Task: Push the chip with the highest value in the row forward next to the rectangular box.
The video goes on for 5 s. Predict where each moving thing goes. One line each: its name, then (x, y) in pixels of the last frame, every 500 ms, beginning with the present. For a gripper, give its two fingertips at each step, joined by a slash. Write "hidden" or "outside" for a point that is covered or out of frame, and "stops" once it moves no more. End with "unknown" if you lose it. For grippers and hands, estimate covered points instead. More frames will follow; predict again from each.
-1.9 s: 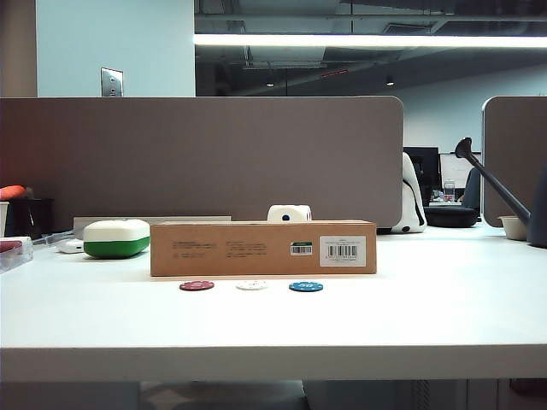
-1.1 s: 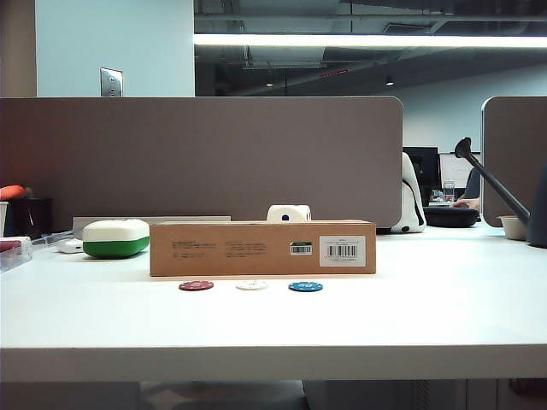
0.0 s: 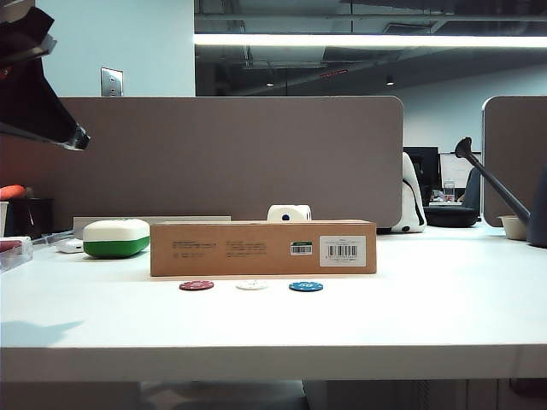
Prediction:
robot's left gripper: (90, 178)/(90, 178) (88, 197)/(88, 197) stops
robot's right gripper: outside outside (519, 68)/(519, 68) (318, 217)/(318, 217) (281, 261)/(281, 261) (301, 279)/(301, 279) (295, 296)/(295, 296) (284, 293)/(284, 293) (292, 290)/(292, 290) (289, 288)/(289, 288) (283, 286)/(283, 286)

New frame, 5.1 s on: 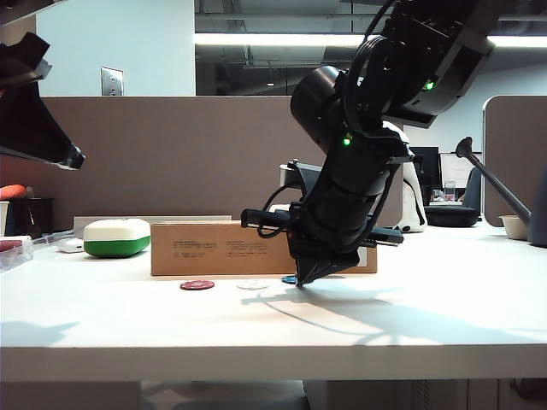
robot's right gripper: (285, 286)/(285, 286) (288, 282)/(288, 282) (281, 272)/(281, 272) (283, 272)/(283, 272) (281, 283)/(281, 283) (278, 282)/(278, 282) (293, 214)/(293, 214) (338, 119)/(338, 119) outside (505, 16)/(505, 16) (505, 16)/(505, 16)

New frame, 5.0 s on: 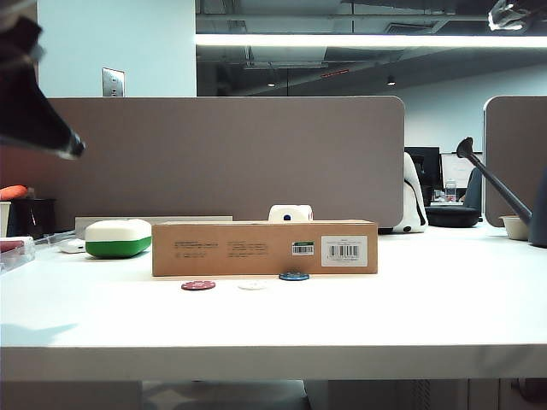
robot's left gripper: (84, 185)/(84, 185) outside outside outside outside stops
robot's right gripper: (505, 16)/(505, 16) (505, 16)/(505, 16) (505, 16)/(505, 16) (505, 16)/(505, 16) (505, 16)/(505, 16) (505, 16)/(505, 16) (505, 16)/(505, 16) (505, 16)/(505, 16) outside outside outside

